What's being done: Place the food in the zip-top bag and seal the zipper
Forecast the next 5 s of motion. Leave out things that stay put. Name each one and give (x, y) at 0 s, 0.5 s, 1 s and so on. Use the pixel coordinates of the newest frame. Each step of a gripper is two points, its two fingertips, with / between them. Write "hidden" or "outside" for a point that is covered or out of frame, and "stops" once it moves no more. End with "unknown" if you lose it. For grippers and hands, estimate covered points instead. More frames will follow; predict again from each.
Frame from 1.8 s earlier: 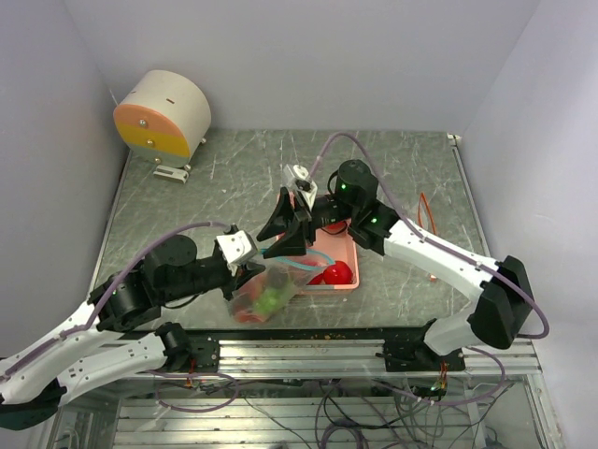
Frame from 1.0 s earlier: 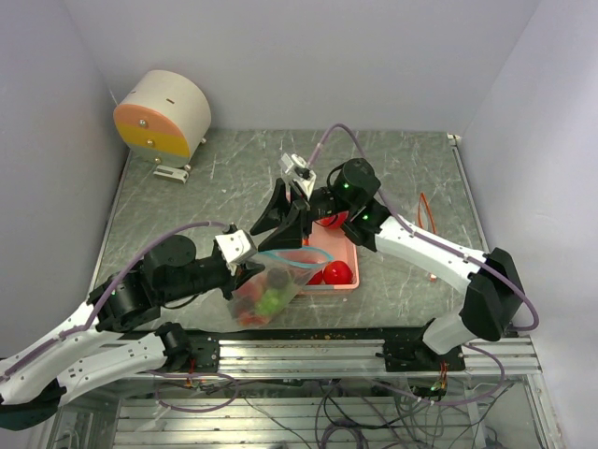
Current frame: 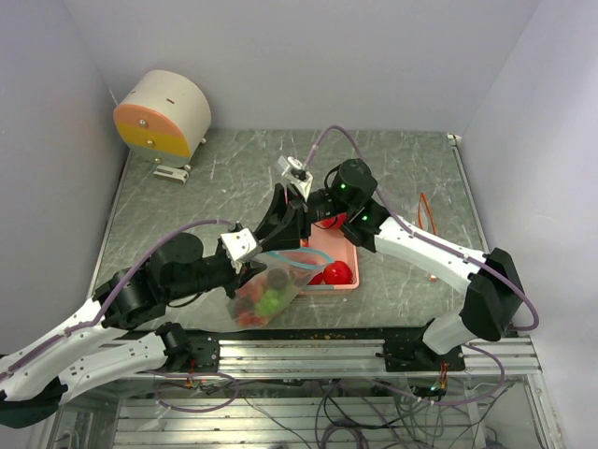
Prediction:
blue-zipper bag of food: (267, 287) (261, 285) (256, 284) (256, 286) (255, 287) (255, 287) (255, 288) (255, 289) (248, 292) stops
robot's left gripper: (266, 266)/(266, 266) (261, 265)/(261, 265) (254, 264)/(254, 264) (257, 266)/(257, 266) (258, 266)/(258, 266) (258, 266)/(258, 266) (259, 266)/(259, 266) (258, 266)/(258, 266) (252, 264)/(252, 264) (257, 265)/(257, 265) (260, 265)/(260, 265)

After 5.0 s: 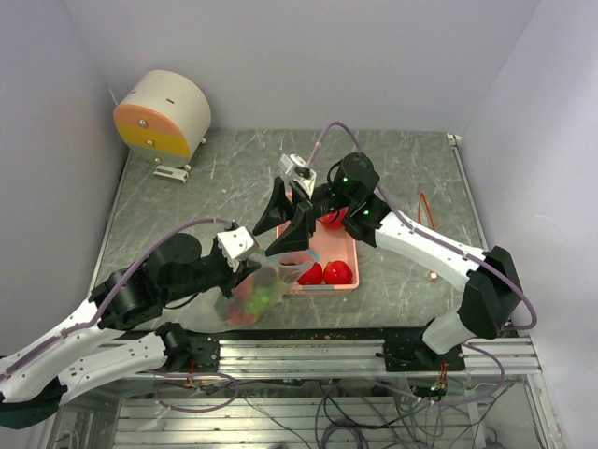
blue-zipper bag of food: (250, 290) (249, 289) (249, 289) (249, 288) (249, 288) (249, 288) (240, 291) (236, 291) (222, 283) (215, 282) (202, 271)
robot's left gripper: (260, 265)/(260, 265) (259, 261)/(259, 261) (258, 260)/(258, 260) (258, 260)/(258, 260) (257, 259)/(258, 261) (260, 256)/(260, 256) (249, 253)/(249, 253) (244, 252)/(244, 252) (221, 246)/(221, 246) (202, 241)/(202, 241) (198, 227)/(198, 227)
robot's right gripper: (265, 252)/(253, 233) (258, 246)/(252, 227) (255, 253)/(249, 236) (252, 244)/(251, 241) (251, 244)/(251, 242) (252, 248)/(251, 246) (249, 247)/(248, 246) (250, 247)/(250, 246) (265, 254)/(265, 252) (279, 250)/(278, 249) (282, 240)/(285, 221)

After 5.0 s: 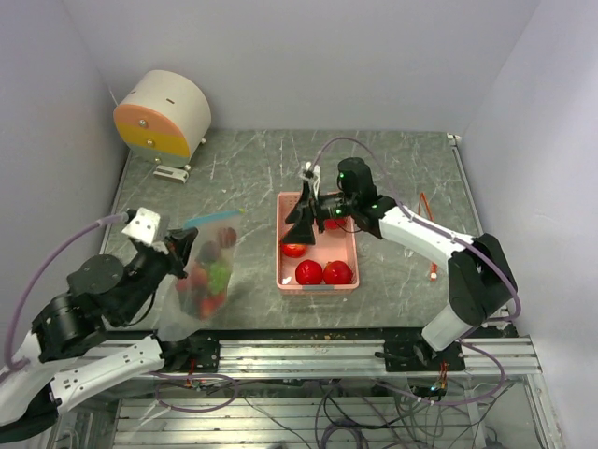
blue-zipper bag of food: (202, 271) (224, 245) (172, 245) (163, 243) stops
clear orange-zipper bag: (398, 231) (398, 231) (398, 231) (398, 231) (400, 229) (396, 213) (362, 185) (324, 183) (304, 183) (302, 192) (295, 189)
robot's left gripper: (197, 228)/(197, 228) (201, 199)/(201, 199) (173, 207)/(212, 199) (202, 209)/(238, 211) (217, 214)/(247, 218) (239, 214)/(267, 221) (288, 200)/(316, 214) (306, 204)/(327, 216) (296, 193)/(316, 206) (304, 206)/(325, 216) (305, 206)/(328, 212)
robot's right gripper: (282, 241)/(285, 222) (330, 183)/(357, 187) (376, 201)/(407, 214) (413, 205)/(438, 223) (412, 212)/(425, 220) (412, 193)/(413, 194) (354, 176)/(355, 176) (317, 177)/(318, 177) (318, 161)/(319, 162) (305, 172)/(306, 173) (293, 179)/(294, 180)

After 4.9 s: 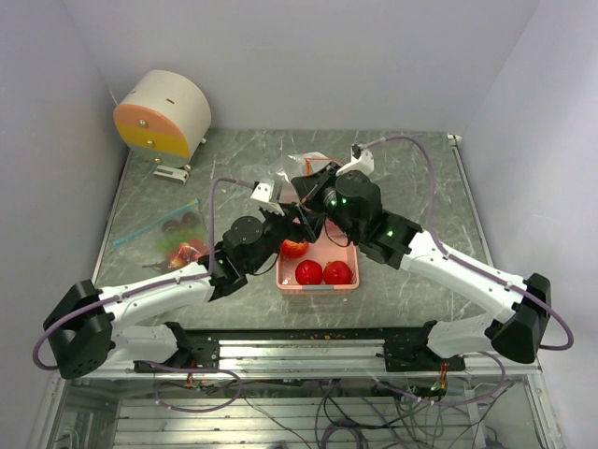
clear orange-zipper bag: (294, 187) (295, 198) (285, 192) (280, 192) (273, 195) (254, 215) (240, 223) (245, 227) (254, 221) (268, 220) (269, 224)
robot's left gripper: (304, 206)/(328, 213) (297, 207)/(319, 214) (298, 209)/(318, 212) (292, 211)/(311, 213) (300, 211)/(300, 211) (274, 229)/(274, 229) (254, 246)/(254, 246) (259, 253)/(259, 253) (247, 256)/(247, 256) (244, 248)/(271, 253) (247, 243)/(273, 244)
robot's right gripper: (294, 179)/(295, 180) (299, 178)/(300, 179) (289, 184)/(290, 184) (285, 191)/(286, 191) (289, 197)/(290, 198) (288, 203)/(318, 208) (292, 233)/(320, 219) (266, 244)/(288, 225) (297, 217)/(299, 217) (293, 226)/(294, 226) (284, 236)/(285, 236)

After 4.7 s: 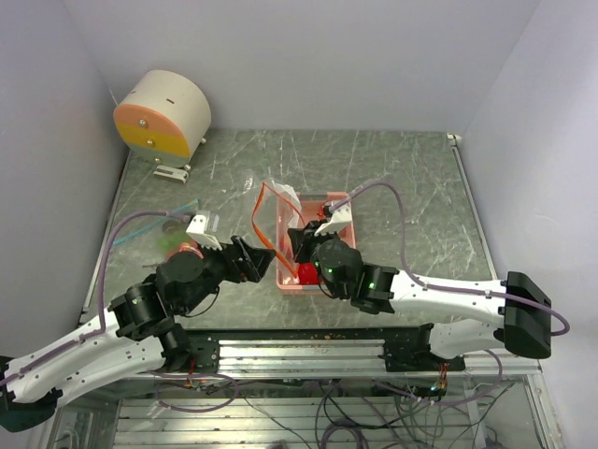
clear orange-zipper bag: (271, 221) (266, 226) (257, 230) (243, 233) (243, 239) (240, 235) (238, 230) (239, 230) (242, 232) (253, 232) (258, 233)
red-yellow apple: hidden (294, 243) (294, 243) (294, 243) (295, 243) (296, 244) (298, 245) (303, 239) (310, 232) (284, 262) (269, 263)
robot's left gripper: (247, 247)/(274, 251) (253, 244)/(270, 243) (243, 242)/(243, 242) (222, 244)/(222, 244) (222, 245)/(222, 245) (219, 231)/(219, 231) (220, 235)/(220, 235) (221, 236)/(221, 236) (225, 238)/(225, 238) (236, 237)/(236, 237) (243, 237)/(243, 237)
robot's right gripper: (289, 229)/(291, 229) (280, 238)/(282, 238) (293, 237)/(295, 237) (251, 258)/(282, 243) (285, 250)/(315, 232) (297, 241)/(329, 235) (287, 245)/(316, 239) (291, 246)/(311, 242) (293, 232)/(313, 225) (269, 300)/(270, 274) (253, 260)/(267, 241)

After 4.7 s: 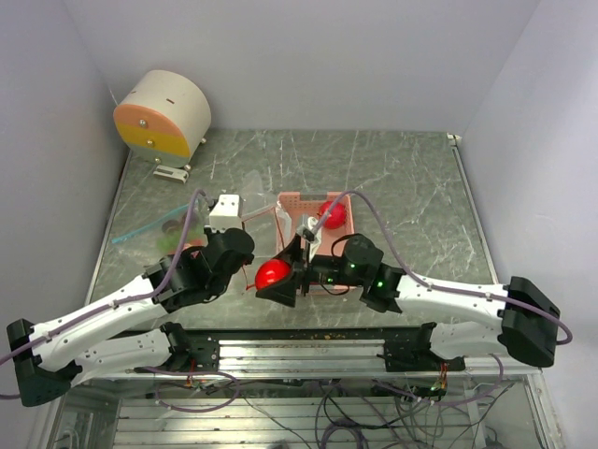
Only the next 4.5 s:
clear orange-zipper bag: (258, 232) (257, 234) (257, 237) (255, 243) (246, 243) (244, 244) (239, 246) (235, 247) stops
pink basket: (317, 242) (317, 242) (317, 242) (317, 242) (317, 242) (319, 245) (321, 248) (322, 249) (324, 252) (327, 254)
red-yellow apple: (273, 275) (267, 255) (259, 245) (244, 259) (238, 255) (236, 257) (233, 259) stops
red pomegranate: (332, 214) (332, 214) (332, 214) (332, 214) (332, 214) (333, 216) (326, 220) (315, 219) (313, 224) (314, 227)
round red fruit: hidden hidden (308, 272) (308, 272) (308, 272) (312, 278) (313, 281) (313, 282) (317, 285) (320, 288)
round red fruit: (337, 273) (337, 273) (337, 273) (337, 273) (337, 273) (340, 277) (342, 279) (343, 280) (346, 284) (349, 286)
robot's left gripper: (241, 237)/(241, 237) (241, 240)/(241, 240) (252, 247)/(252, 247) (250, 247)/(250, 247) (240, 246)/(240, 246) (237, 249)/(237, 249) (232, 250)/(232, 250) (228, 251)/(228, 251) stops
robot's right gripper: (257, 291)/(262, 267) (256, 246)/(275, 232) (252, 230)/(284, 216) (290, 231)/(318, 217) (305, 242)/(337, 238) (291, 270)/(320, 261) (302, 262)/(304, 262) (296, 255)/(325, 245) (302, 286)/(328, 274) (306, 288)/(323, 279)

